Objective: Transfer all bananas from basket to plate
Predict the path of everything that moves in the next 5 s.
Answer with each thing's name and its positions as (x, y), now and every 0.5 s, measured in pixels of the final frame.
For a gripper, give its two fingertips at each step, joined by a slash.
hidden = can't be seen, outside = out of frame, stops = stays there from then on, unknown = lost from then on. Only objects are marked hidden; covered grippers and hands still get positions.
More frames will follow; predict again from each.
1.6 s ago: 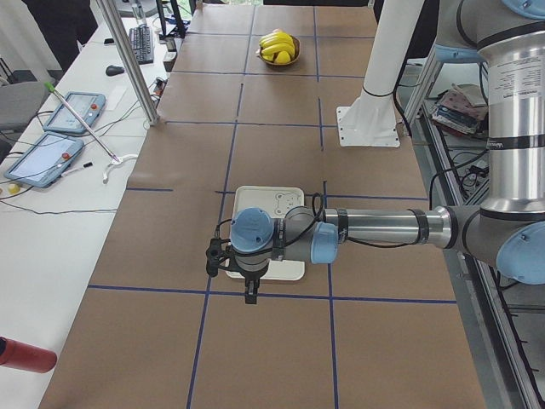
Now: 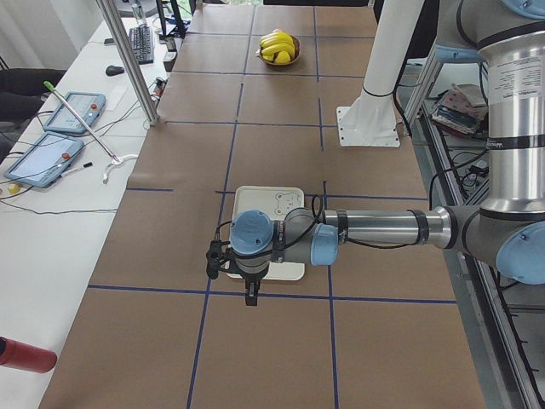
robot's right gripper: outside outside outside outside (263, 13)/(262, 8) (269, 23)/(268, 18) (276, 31)/(273, 26) (279, 42)/(276, 36) (283, 47)/(280, 41) stops

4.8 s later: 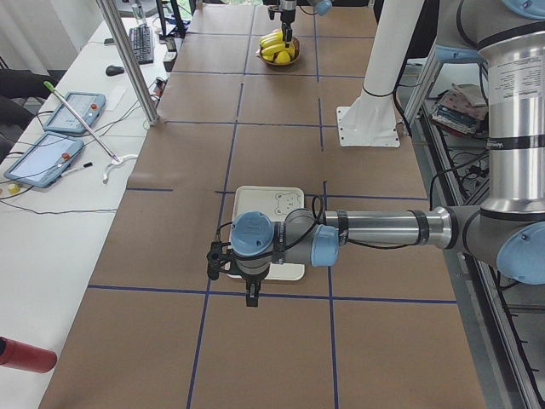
yellow banana: (278, 49) (278, 49) (278, 49) (278, 49) (278, 49) (278, 49) (278, 49) (278, 48) (278, 48) (277, 44) (277, 33)
robot's right gripper: (286, 47)/(284, 41) (287, 48)/(284, 42) (287, 48)/(285, 42) (287, 48)/(285, 42) (287, 48)/(285, 42) (287, 49)/(284, 43) (287, 50)/(284, 44) (286, 50)/(284, 45) (286, 49)/(284, 46) (284, 44)/(283, 41) (284, 28)/(283, 27)

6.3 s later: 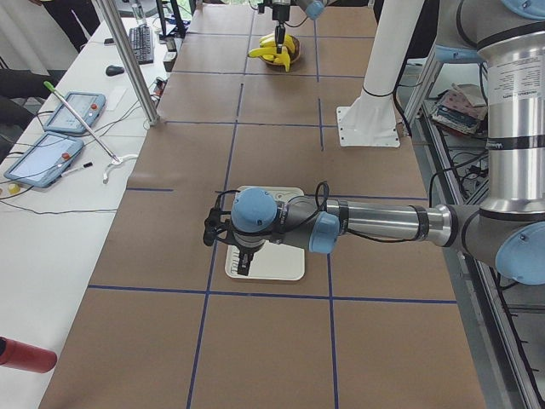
yellow banana: (272, 55) (272, 62) (272, 64) (273, 66) (274, 66) (275, 66) (278, 68) (281, 69) (284, 71) stops
robot's left gripper: (244, 266)/(251, 235) (238, 251)/(243, 221) (234, 221)/(237, 193) (227, 186)/(228, 159) (227, 160)/(227, 133) (228, 130)/(225, 103) (240, 110)/(234, 85) (250, 99)/(245, 74) (258, 89)/(254, 65) (265, 84)/(262, 61) (276, 81)/(272, 59)
robot's right gripper: (278, 53)/(277, 53) (279, 62)/(278, 62) (279, 66)/(278, 66) (279, 65)/(278, 65) (280, 64)/(279, 65) (283, 65)/(282, 67) (285, 66)/(284, 67) (288, 68)/(287, 69) stops

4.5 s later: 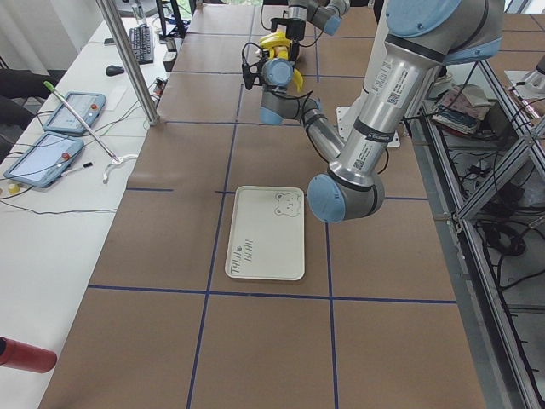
yellow banana: (284, 72) (285, 73) (285, 73) (285, 73) (283, 75) (280, 86) (273, 133) (267, 179) (263, 213) (264, 228) (266, 243)
robot's left gripper: (266, 84)/(262, 61) (276, 81)/(272, 58) (276, 80)/(273, 59) (274, 76)/(272, 63) (273, 74)/(272, 66) (265, 81)/(263, 73) (251, 124)/(250, 116) (256, 182)/(256, 174) (255, 222)/(255, 214) (258, 247)/(257, 239) (258, 253)/(256, 242)
robot's right gripper: (290, 71)/(289, 72) (289, 72)/(288, 73) (289, 72)/(288, 73) (290, 72)/(289, 73) (291, 70)/(289, 72) (292, 66)/(289, 69) (288, 61)/(286, 64) (286, 60)/(284, 63) (282, 58)/(281, 60) stops

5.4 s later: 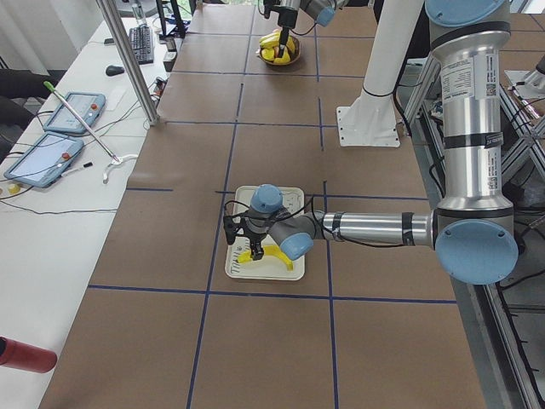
robot's left gripper: (247, 257)/(242, 234) (219, 263)/(221, 237) (215, 268)/(218, 241) (222, 258)/(226, 231) (224, 252)/(227, 224) (229, 222)/(230, 195) (233, 212)/(232, 186) stops
robot's right gripper: (279, 54)/(278, 56) (274, 43)/(275, 44) (275, 36)/(275, 35) (281, 32)/(279, 29) (283, 29)/(280, 24) (282, 33)/(279, 27) (284, 40)/(281, 34) (284, 42)/(282, 38) stops

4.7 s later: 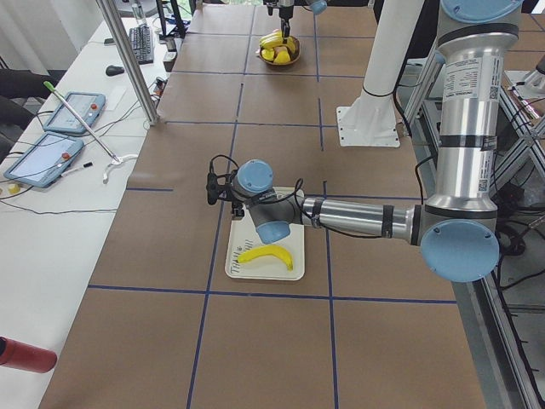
yellow banana: (279, 43) (280, 39) (279, 37) (275, 37) (276, 54) (278, 70) (282, 74) (285, 77) (287, 79) (283, 84) (278, 90)
robot's left gripper: (233, 212)/(233, 186) (233, 211)/(233, 186) (233, 205)/(233, 179) (233, 181)/(233, 156) (237, 137)/(233, 112) (252, 105)/(247, 82) (263, 93)/(257, 71) (273, 88)/(267, 66) (276, 85)/(272, 66) (273, 80)/(271, 72) (272, 83)/(270, 75)
robot's right gripper: (284, 43)/(283, 39) (284, 41)/(283, 38) (284, 30)/(283, 29) (278, 33)/(277, 32) (277, 51)/(276, 51) (284, 68)/(282, 69) (288, 72)/(286, 73) (289, 76)/(287, 77) (290, 76)/(288, 77) (291, 77)/(288, 78) (293, 71)/(288, 73)

